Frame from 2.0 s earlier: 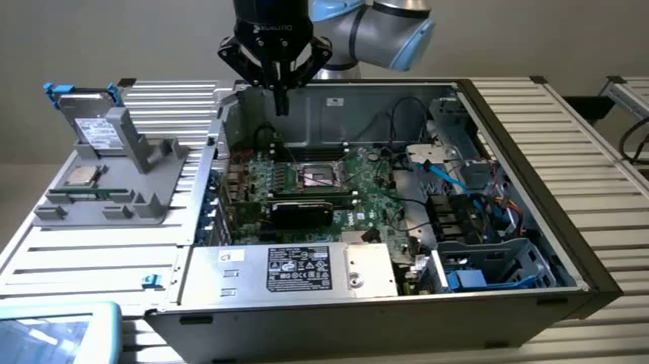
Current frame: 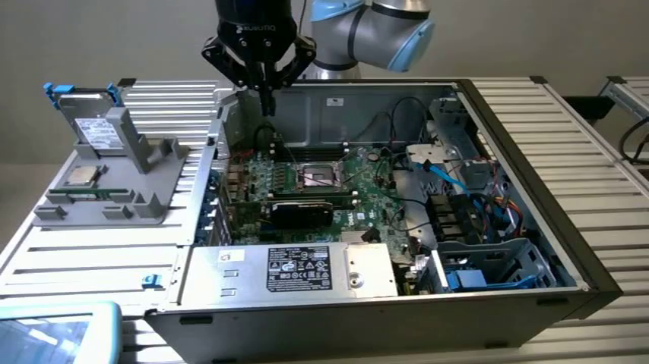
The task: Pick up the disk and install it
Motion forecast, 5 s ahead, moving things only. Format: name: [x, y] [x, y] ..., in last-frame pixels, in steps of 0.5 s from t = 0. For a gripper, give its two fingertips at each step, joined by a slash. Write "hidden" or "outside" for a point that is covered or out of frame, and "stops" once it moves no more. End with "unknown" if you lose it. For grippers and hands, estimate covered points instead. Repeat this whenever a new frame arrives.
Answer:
gripper: [270, 113]/[270, 113] [253, 114]/[253, 114] [236, 115]/[236, 115] [219, 116]/[218, 116] [201, 116]/[201, 116] [190, 114]/[189, 114] [180, 110]/[179, 110] [164, 109]/[163, 109] [147, 110]/[146, 110] [130, 110]/[129, 110] [113, 109]/[113, 109]

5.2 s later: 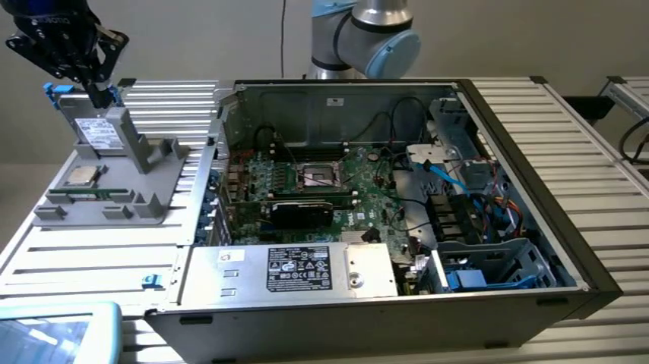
gripper: [107, 108]/[107, 108] [100, 103]/[99, 103] [100, 95]/[99, 95] [95, 90]/[94, 90] [87, 87]/[87, 87] [78, 84]/[78, 84] [72, 80]/[72, 80] [70, 74]/[69, 74] [65, 70]/[65, 70] [60, 66]/[60, 66] [53, 64]/[52, 64]

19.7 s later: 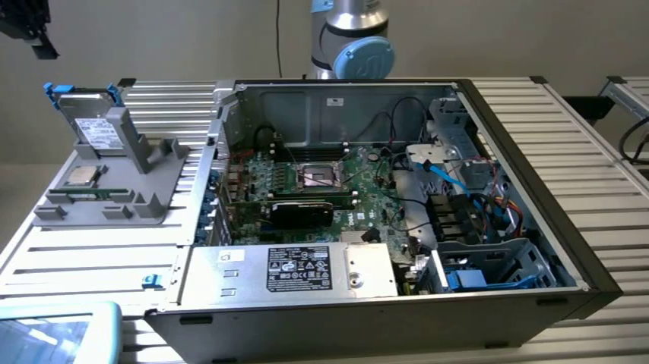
gripper: [53, 63]/[52, 63] [52, 62]/[49, 65] [54, 60]/[45, 69] [57, 60]/[45, 71] [60, 64]/[49, 75] [63, 68]/[52, 80] [67, 72]/[54, 85] [69, 77]/[57, 90] [72, 81]/[59, 96] [75, 85]/[61, 101] [78, 89]/[64, 105]

